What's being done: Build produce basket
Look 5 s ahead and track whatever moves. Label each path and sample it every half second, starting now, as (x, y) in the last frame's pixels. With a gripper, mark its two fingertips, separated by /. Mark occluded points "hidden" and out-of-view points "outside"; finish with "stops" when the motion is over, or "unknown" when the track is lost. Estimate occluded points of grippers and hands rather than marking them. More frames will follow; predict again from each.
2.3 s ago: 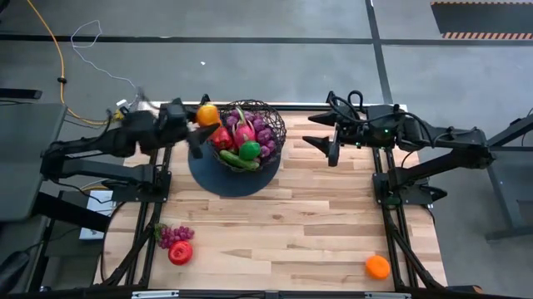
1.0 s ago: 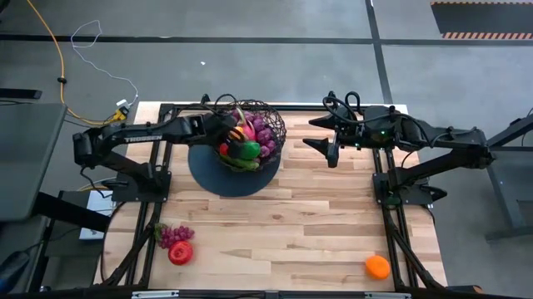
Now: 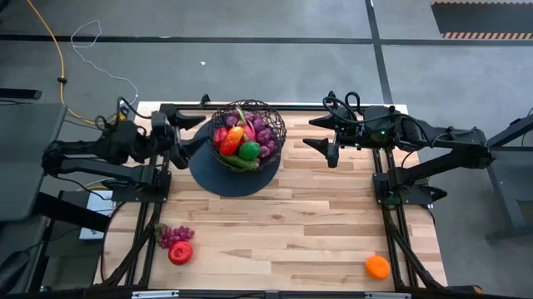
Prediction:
orange: (377, 267) (377, 267) (377, 267) (377, 267) (378, 267) (381, 269) (380, 268) (371, 267) (365, 268) stops
robot's right gripper: (303, 139)/(309, 123) (303, 139)/(309, 123) (321, 196)/(327, 186) (366, 260)/(376, 244) (377, 274)/(388, 260) (378, 272)/(389, 259) (380, 270)/(387, 260) (356, 253)/(360, 246) (354, 242)/(359, 238) (364, 274)/(380, 265) (360, 275)/(377, 268)

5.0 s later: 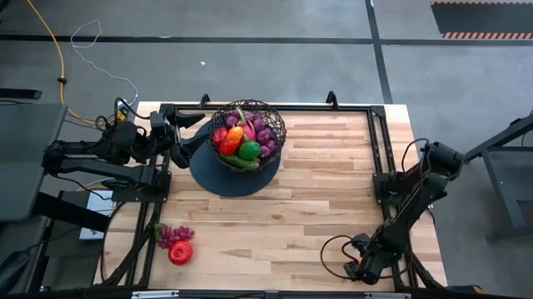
orange: (365, 268) (364, 268) (362, 261) (336, 223) (293, 167) (283, 147) (282, 145) (280, 137) (268, 123) (268, 124) (271, 128)
robot's right gripper: (360, 275)/(377, 268) (359, 274)/(377, 267) (361, 275)/(375, 267) (327, 236)/(337, 228) (289, 178)/(293, 166) (284, 155)/(286, 143) (284, 155)/(286, 143) (284, 148)/(286, 137) (261, 133)/(270, 120) (269, 134)/(279, 124) (271, 133)/(281, 122)

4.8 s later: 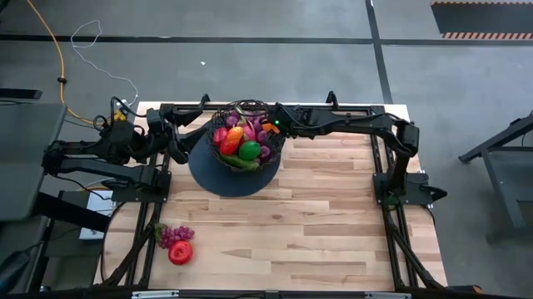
red pomegranate: (180, 252) (180, 252) (180, 252) (180, 252) (180, 252) (180, 252) (180, 252) (180, 252) (180, 254) (180, 255) (196, 216)
robot's left gripper: (203, 112)/(207, 128) (203, 112)/(207, 128) (203, 112)/(207, 128) (203, 112)/(207, 128) (203, 113)/(207, 130) (204, 114)/(207, 132) (228, 158)/(229, 173) (192, 230)/(191, 251) (180, 244)/(179, 265) (180, 244)/(181, 265) (183, 241)/(183, 258)
robot's right gripper: (270, 133)/(280, 122) (270, 136)/(281, 124) (278, 137)/(290, 119) (299, 153)/(306, 139) (306, 150)/(308, 131) (306, 150)/(308, 130) (306, 150)/(308, 131) (305, 154)/(309, 136) stops

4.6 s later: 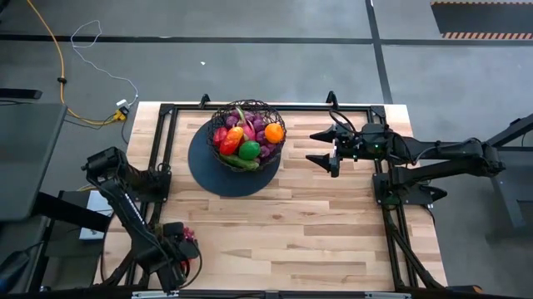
red pomegranate: (180, 256) (199, 206) (219, 155) (235, 129) (247, 139) (252, 122) (257, 106) (262, 112) (265, 114) stops
robot's left gripper: (181, 243)/(181, 264) (186, 238)/(184, 256) (216, 152)/(220, 168) (229, 126)/(232, 140) (240, 136)/(242, 149) (240, 115)/(247, 125) (248, 102)/(260, 109) (253, 109)/(264, 115) (255, 109)/(269, 118) (247, 98)/(260, 111) (237, 136)/(239, 157)

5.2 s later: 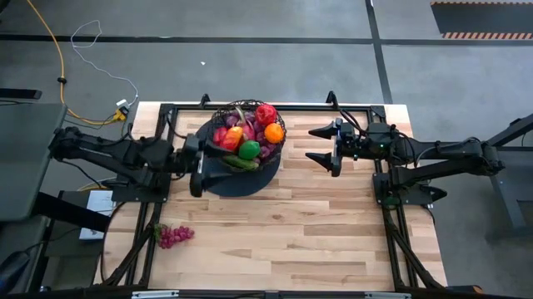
bunch of red grapes: (173, 236) (173, 236) (174, 236) (174, 236) (174, 237) (183, 235) (191, 233) (205, 220) (238, 165) (238, 139) (238, 112)
robot's left gripper: (232, 153)/(232, 174) (233, 162)/(233, 182) (162, 210)/(170, 228) (151, 220)/(157, 240) (157, 221)/(157, 242) (160, 228)/(159, 237) (166, 237)/(166, 238) (191, 226)/(191, 226) (222, 169)/(222, 169) (221, 120)/(221, 120) (223, 115)/(223, 115)

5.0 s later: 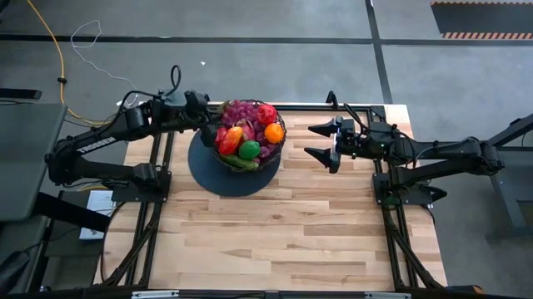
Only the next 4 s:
bunch of red grapes: (238, 112) (225, 120) (222, 124) (220, 127) stops
robot's left gripper: (223, 115)/(223, 115) (214, 122)/(214, 122) (212, 124)/(214, 125) (215, 115)/(224, 122) (218, 114)/(217, 127) (222, 126)/(222, 140) (222, 126)/(222, 140) (222, 127)/(222, 141) (223, 132)/(221, 145)
robot's right gripper: (304, 148)/(307, 129) (304, 148)/(307, 129) (304, 148)/(307, 129) (304, 148)/(307, 129) (304, 149)/(307, 129) (304, 149)/(307, 130) (304, 149)/(307, 130) (304, 149)/(307, 130) (314, 143)/(315, 123)

